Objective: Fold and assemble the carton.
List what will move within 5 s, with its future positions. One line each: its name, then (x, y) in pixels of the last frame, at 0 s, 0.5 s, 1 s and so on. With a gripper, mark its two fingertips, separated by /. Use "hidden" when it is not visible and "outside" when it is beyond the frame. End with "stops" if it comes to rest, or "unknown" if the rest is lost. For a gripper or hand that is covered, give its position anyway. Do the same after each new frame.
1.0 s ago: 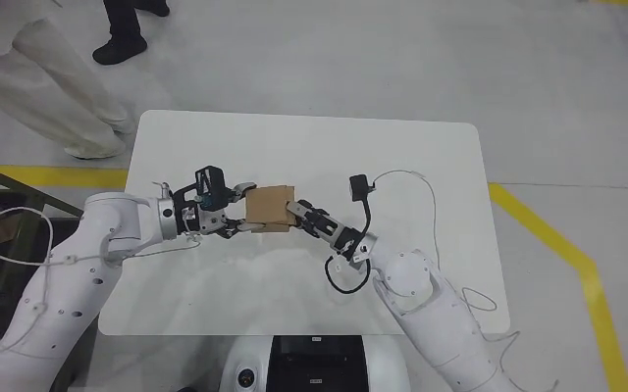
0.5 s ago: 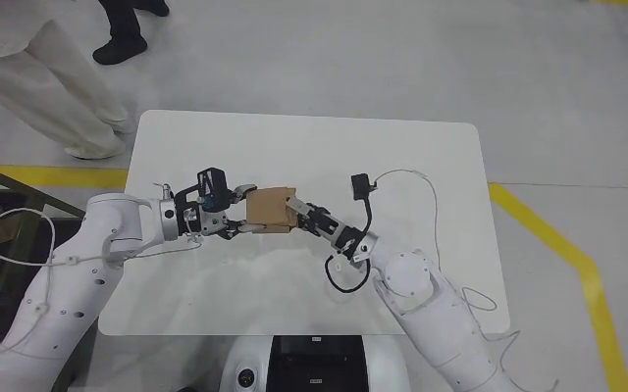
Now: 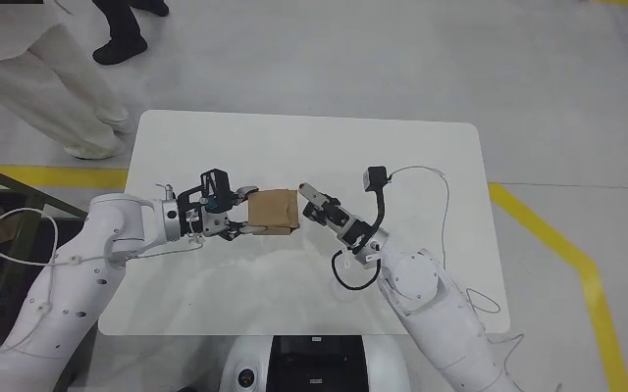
robot's left gripper: (258, 191)/(266, 230) (260, 192)/(267, 230) (254, 186)/(263, 222) (265, 187)/(274, 221) (261, 182)/(272, 226) (247, 170)/(262, 227) (177, 123)/(211, 165) (137, 107)/(176, 144) stops
robot's right gripper: (302, 186)/(305, 198) (291, 193)/(290, 201) (318, 181)/(308, 188) (346, 182)/(329, 186) (350, 184)/(332, 188) (359, 181)/(343, 186) (393, 183)/(396, 184) (433, 176)/(444, 177) stops

